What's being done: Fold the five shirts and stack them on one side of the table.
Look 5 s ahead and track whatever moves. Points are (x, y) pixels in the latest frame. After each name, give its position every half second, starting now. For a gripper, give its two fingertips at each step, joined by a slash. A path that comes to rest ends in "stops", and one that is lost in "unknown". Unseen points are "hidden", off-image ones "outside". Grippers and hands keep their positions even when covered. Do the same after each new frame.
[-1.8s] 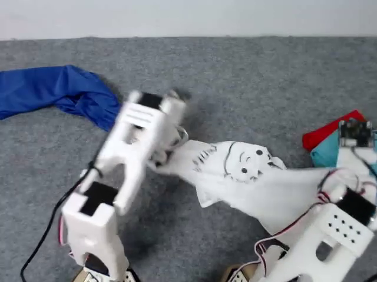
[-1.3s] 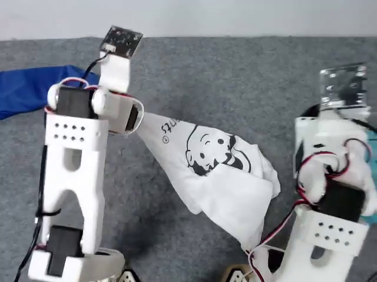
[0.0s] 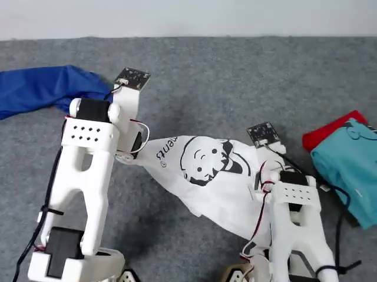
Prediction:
white printed shirt: (218, 181) (219, 181) (224, 181) (226, 182) (228, 183) (231, 176) (235, 173) (238, 187) (217, 198) (211, 180) (203, 141)
left gripper: (117, 156)/(124, 159) (117, 156)/(124, 160) (117, 156)/(124, 160) (117, 156)/(124, 160) (117, 156)/(124, 160) (116, 145)/(123, 148) (103, 130)/(112, 134) (77, 136)/(91, 142) (42, 146)/(63, 151) (58, 126)/(76, 129) (74, 93)/(88, 94)
right gripper: (259, 190)/(281, 184) (266, 187)/(276, 185) (278, 175)/(287, 175) (287, 172)/(296, 171) (289, 177)/(299, 176) (299, 165)/(309, 164) (326, 154)/(338, 155) (359, 183)/(370, 186) (364, 188)/(376, 193) (347, 138)/(364, 141) (319, 51)/(333, 53)

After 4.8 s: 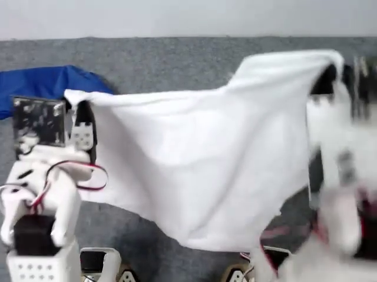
white printed shirt: (206, 150) (199, 128) (194, 116) (190, 104) (186, 108) (186, 121) (187, 132) (187, 138) (187, 140) stops
left gripper: (68, 100)/(84, 102) (82, 82)/(94, 82) (99, 66)/(109, 65) (105, 45)/(114, 45) (98, 55)/(107, 56) (94, 89)/(103, 90) (96, 109)/(104, 112) (98, 121)/(105, 124) (98, 133)/(105, 137) (92, 133)/(110, 138) (77, 124)/(98, 129)
right gripper: (332, 66)/(346, 68) (301, 29)/(312, 30) (273, 10)/(283, 11) (254, 9)/(264, 8) (245, 35)/(254, 33) (247, 66)/(256, 65) (249, 119)/(258, 118) (245, 161)/(253, 160) (237, 184)/(246, 182) (234, 180)/(253, 176) (249, 144)/(269, 140)

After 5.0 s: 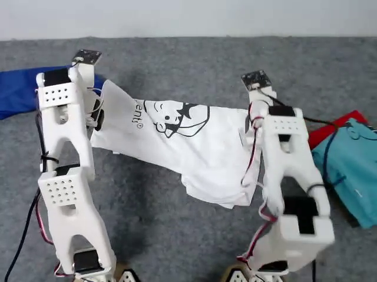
white printed shirt: (185, 142) (185, 142) (192, 144) (204, 148) (211, 150) (210, 150) (210, 150) (210, 150) (210, 150) stops
left gripper: (77, 124)/(98, 129) (78, 124)/(99, 130) (82, 126)/(102, 131) (87, 128)/(107, 132) (89, 127)/(109, 132) (87, 123)/(106, 127) (103, 119)/(121, 123) (94, 118)/(115, 124) (90, 120)/(111, 127) (90, 123)/(111, 130) (90, 123)/(111, 130)
right gripper: (249, 144)/(269, 140) (238, 138)/(256, 135) (246, 140)/(260, 139) (265, 147)/(276, 149) (276, 151)/(286, 154) (273, 150)/(286, 151) (257, 167)/(274, 168) (246, 197)/(263, 192) (237, 213)/(253, 204) (230, 219)/(243, 207) (230, 210)/(237, 205)

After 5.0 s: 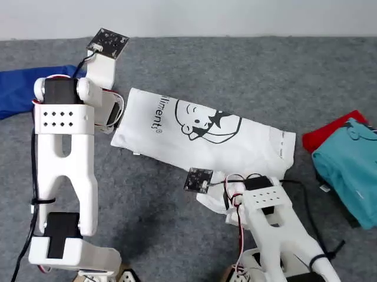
white printed shirt: (211, 147) (207, 142) (204, 140) (203, 139) (203, 138) (203, 137) (202, 136) (202, 135) (203, 135) (203, 135) (207, 136)
left gripper: (90, 123)/(111, 130) (90, 123)/(111, 130) (90, 126)/(111, 133) (91, 127)/(112, 134) (92, 129)/(113, 136) (92, 129)/(113, 136) (92, 129)/(113, 137) (97, 130)/(118, 136) (108, 132)/(129, 135) (112, 132)/(130, 134) (127, 133)/(136, 134)
right gripper: (230, 210)/(237, 205) (239, 184)/(245, 179) (243, 170)/(252, 166) (237, 161)/(249, 155) (231, 152)/(247, 145) (215, 166)/(229, 157) (205, 171)/(217, 162) (213, 162)/(225, 153) (228, 165)/(242, 155) (230, 165)/(245, 156) (242, 167)/(256, 158)

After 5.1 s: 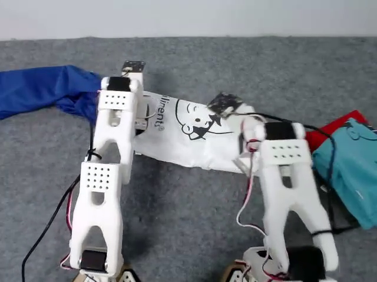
white printed shirt: (209, 136) (222, 136) (236, 136) (244, 138) (245, 143) (245, 145) (246, 145) (246, 145) (246, 145) (247, 150) (248, 151)
left gripper: (130, 133)/(137, 135) (178, 139)/(185, 142) (226, 145)/(232, 149) (262, 156)/(268, 161) (272, 162)/(281, 173) (246, 136)/(261, 151) (185, 86)/(204, 96) (166, 104)/(183, 110) (157, 102)/(173, 108) (157, 102)/(173, 108) (162, 104)/(178, 110)
right gripper: (244, 167)/(259, 158) (264, 167)/(279, 159) (283, 167)/(300, 161) (306, 168)/(323, 166) (323, 171)/(340, 173) (322, 169)/(339, 171) (320, 164)/(336, 167) (218, 132)/(236, 123) (249, 144)/(265, 139) (259, 151)/(275, 146) (277, 154)/(292, 154)

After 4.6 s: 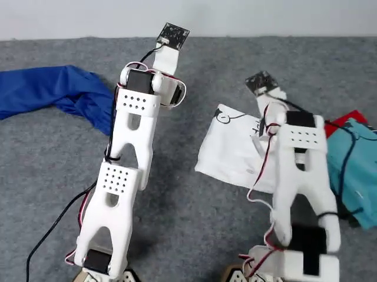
white printed shirt: (247, 150) (248, 151) (248, 149) (248, 146) (252, 145) (273, 130) (295, 129) (316, 128) (322, 113) (347, 114) (350, 131)
left gripper: (157, 102)/(173, 108) (163, 104)/(180, 110) (167, 106)/(184, 112) stops
right gripper: (261, 152)/(277, 147) (282, 154)/(296, 155) (274, 146)/(289, 148) (269, 140)/(282, 142) (277, 135)/(285, 137) (293, 119)/(301, 121) (307, 116)/(315, 118) (321, 113)/(329, 116) (338, 115)/(346, 119) (364, 129)/(371, 133) outside

